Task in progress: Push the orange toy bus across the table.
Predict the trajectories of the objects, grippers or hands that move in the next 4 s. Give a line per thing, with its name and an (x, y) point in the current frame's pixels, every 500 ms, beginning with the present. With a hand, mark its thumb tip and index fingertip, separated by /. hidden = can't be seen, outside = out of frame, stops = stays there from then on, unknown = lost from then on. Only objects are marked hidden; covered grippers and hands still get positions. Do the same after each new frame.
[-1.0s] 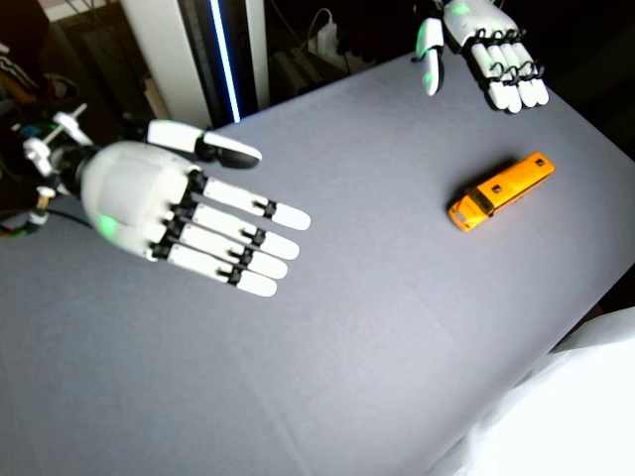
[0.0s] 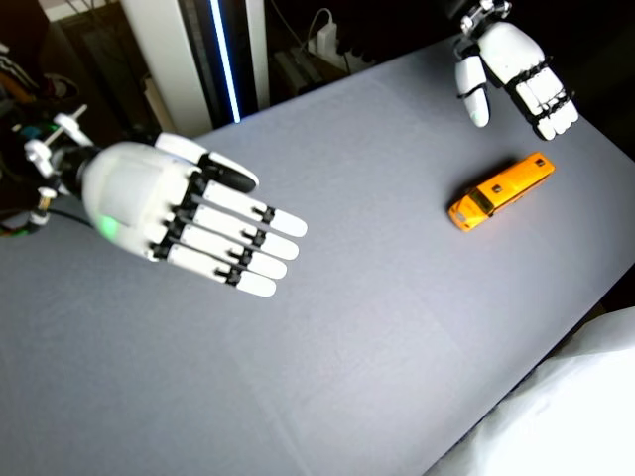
orange toy bus: (501, 191) (501, 191) (501, 191) (496, 195) (462, 216) (407, 248) (358, 279) (312, 306) (280, 326)
left robot hand: (255, 184)/(304, 230) (254, 185)/(301, 231) (255, 184)/(301, 230) (254, 185)/(301, 232) (256, 181)/(301, 231) (253, 181)/(300, 228) (234, 151)/(287, 182) (216, 133)/(283, 150) (216, 133)/(284, 150)
right robot hand: (482, 124)/(549, 137) (498, 127)/(557, 140) (497, 137)/(553, 152) (490, 145)/(544, 162) (471, 149)/(527, 171) (467, 118)/(538, 136) (456, 68)/(547, 73) (447, 51)/(539, 50) (447, 50)/(539, 50)

